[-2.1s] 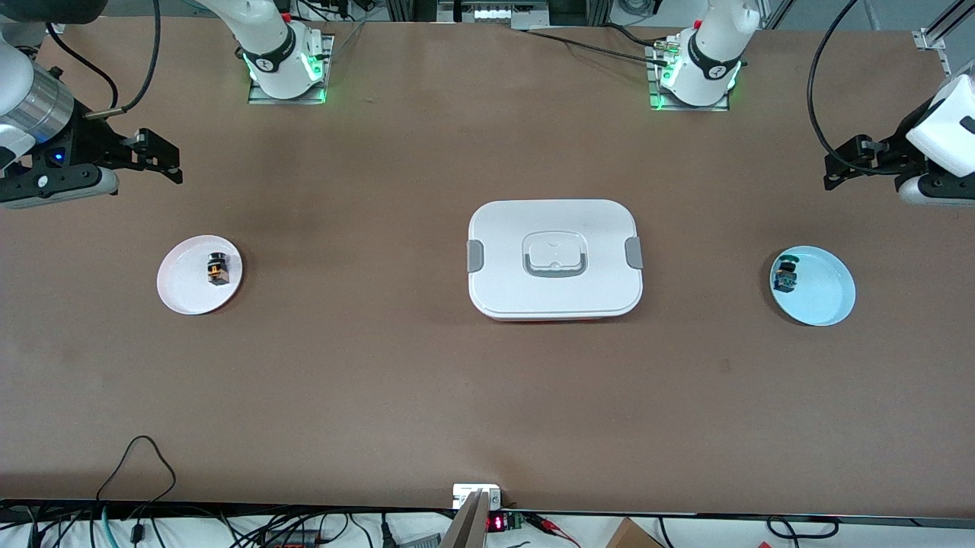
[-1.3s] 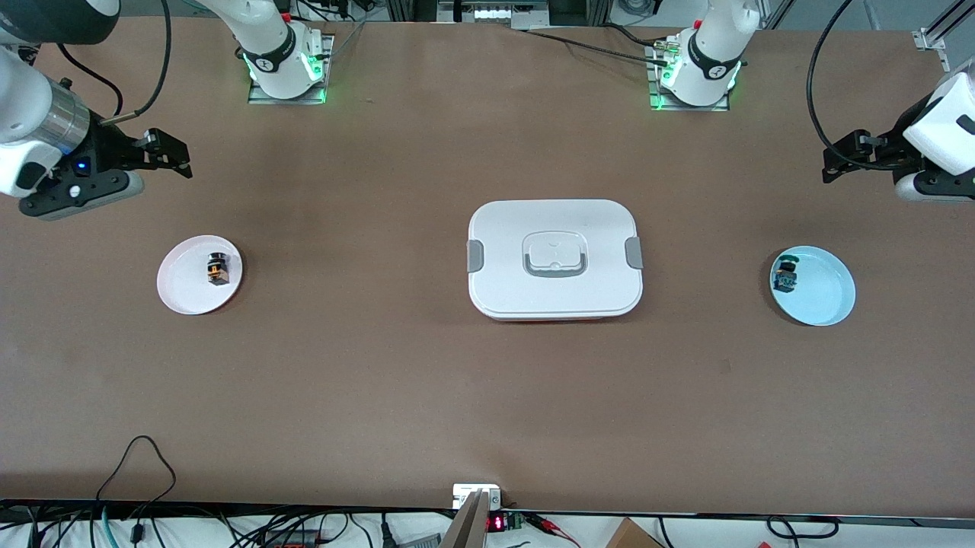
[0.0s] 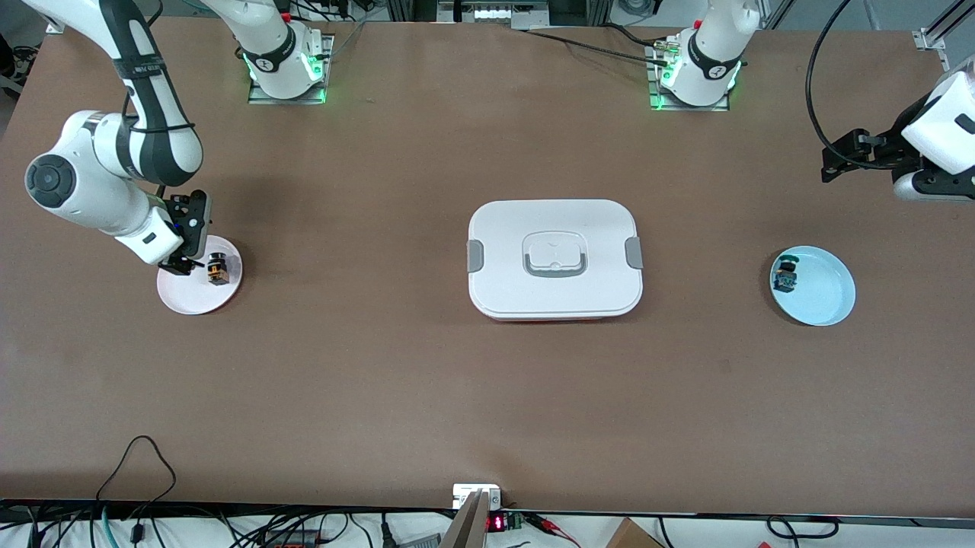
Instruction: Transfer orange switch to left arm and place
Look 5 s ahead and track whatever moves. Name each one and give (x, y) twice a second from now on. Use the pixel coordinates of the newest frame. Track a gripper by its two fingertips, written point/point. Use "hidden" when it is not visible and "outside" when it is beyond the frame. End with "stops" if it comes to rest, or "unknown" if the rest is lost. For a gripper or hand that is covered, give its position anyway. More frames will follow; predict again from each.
orange and black switch: (218, 268) (218, 268) (218, 268) (218, 268) (218, 268) (218, 268) (218, 269) (222, 273) (259, 268) (352, 241) (445, 218)
robot's left gripper: (825, 177)/(890, 179) (825, 177)/(890, 179) (825, 177)/(890, 179) (825, 176)/(890, 179) (825, 176)/(890, 179) (825, 176)/(890, 179) (825, 176)/(890, 179) (825, 176)/(890, 179) (825, 176)/(890, 179) (825, 176)/(890, 179) (797, 177)/(854, 183)
robot's right gripper: (198, 265)/(205, 225) (209, 280)/(207, 242) (217, 282)/(212, 246) (220, 284)/(213, 249) (217, 283)/(210, 248) (217, 282)/(211, 250) (217, 280)/(211, 253) (219, 286)/(211, 258) (262, 279)/(253, 248) (360, 257)/(355, 221) (448, 237)/(447, 196)

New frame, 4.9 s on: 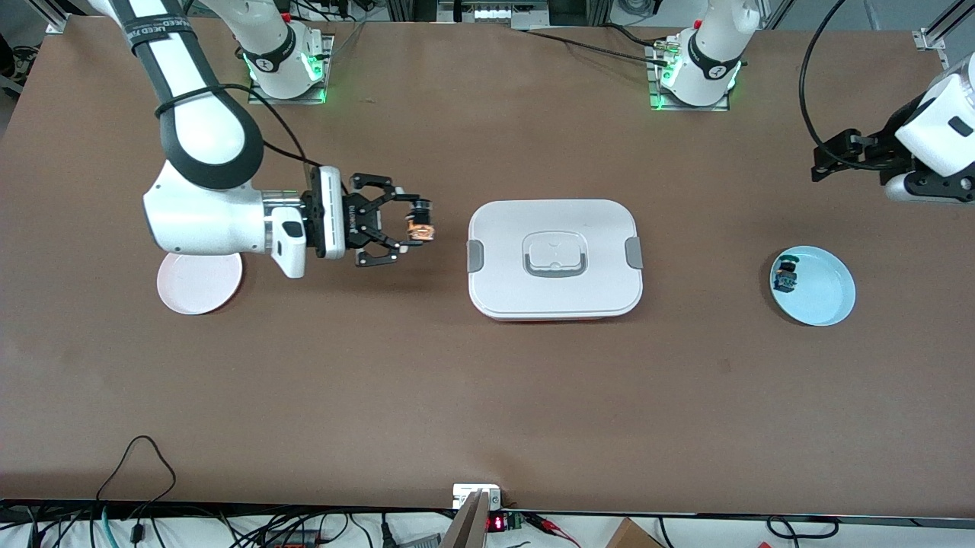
orange and black switch: (419, 222) (508, 209) (558, 190) (564, 190) (568, 187) (571, 186) (573, 183) (575, 181) (577, 180) (582, 182) (629, 198)
robot's left gripper: (815, 176)/(877, 180) (768, 180)/(805, 189) (739, 201)/(744, 207) (720, 210)/(708, 216) (660, 214)/(647, 222) (598, 196)/(591, 211) (573, 183)/(561, 197) (568, 189)/(562, 195) (568, 188)/(563, 194) (574, 190)/(569, 196) (620, 204)/(619, 212)
robot's right gripper: (421, 241)/(419, 201) (507, 227)/(511, 183) (554, 210)/(561, 166) (560, 211)/(566, 167) (565, 206)/(569, 163) (567, 206)/(571, 164) (568, 205)/(572, 162) (572, 203)/(576, 161) (571, 204)/(576, 159) (551, 227)/(559, 170) (482, 232)/(478, 171)

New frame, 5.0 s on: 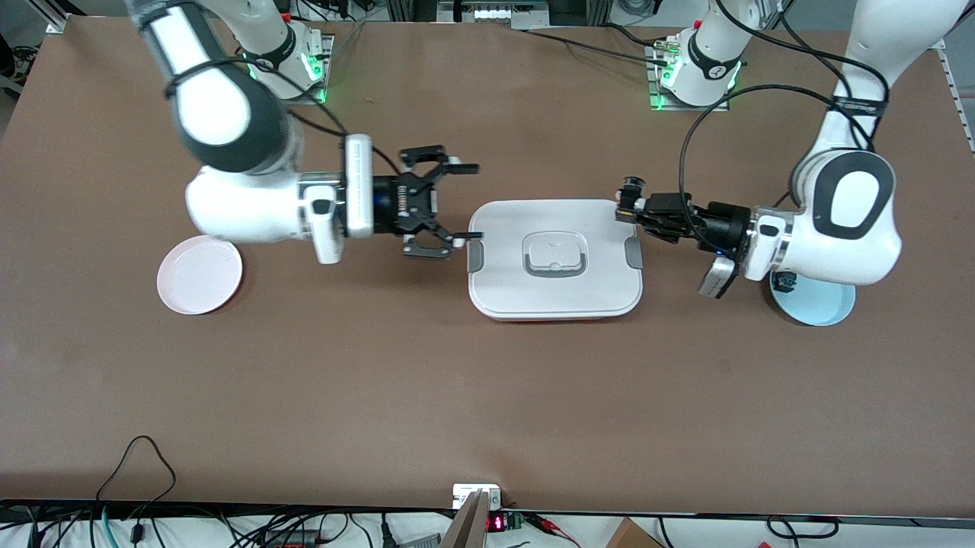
orange and black switch: (629, 198) (702, 214) (775, 226) (819, 234) hidden hidden hidden hidden hidden hidden (822, 294)
robot's left gripper: (620, 204)/(619, 212) (685, 218)/(691, 227) (767, 227)/(776, 237) (816, 239)/(825, 253) (827, 246)/(833, 260) (826, 261)/(830, 275) (826, 270)/(827, 284) (820, 278)/(821, 292) (815, 286)/(815, 302) (825, 272)/(823, 312) (845, 237)/(855, 282)
robot's right gripper: (482, 232)/(478, 171) (377, 213)/(361, 155) (343, 213)/(326, 157) (292, 195)/(283, 135) (221, 186)/(228, 127) (162, 219)/(191, 169) (147, 237)/(184, 189) (138, 214)/(186, 180) (144, 200)/(199, 181) (150, 171)/(208, 159) (147, 165)/(204, 154)

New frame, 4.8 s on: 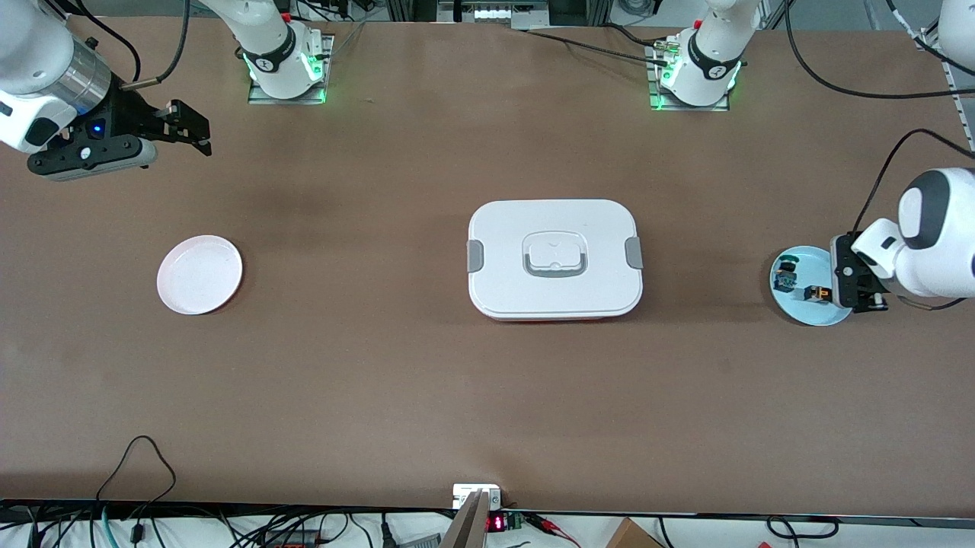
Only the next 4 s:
robot's left gripper: (841, 251)/(844, 295) (830, 226)/(851, 269) (814, 204)/(855, 238) (825, 182)/(876, 212) (840, 167)/(901, 182) (839, 181)/(901, 179) (834, 178)/(895, 178) (814, 171)/(877, 174) (816, 178)/(879, 180)
robot's right gripper: (148, 163)/(206, 152) (140, 168)/(198, 157) (132, 178)/(191, 168) (131, 196)/(190, 187) (128, 203)/(188, 193) stops

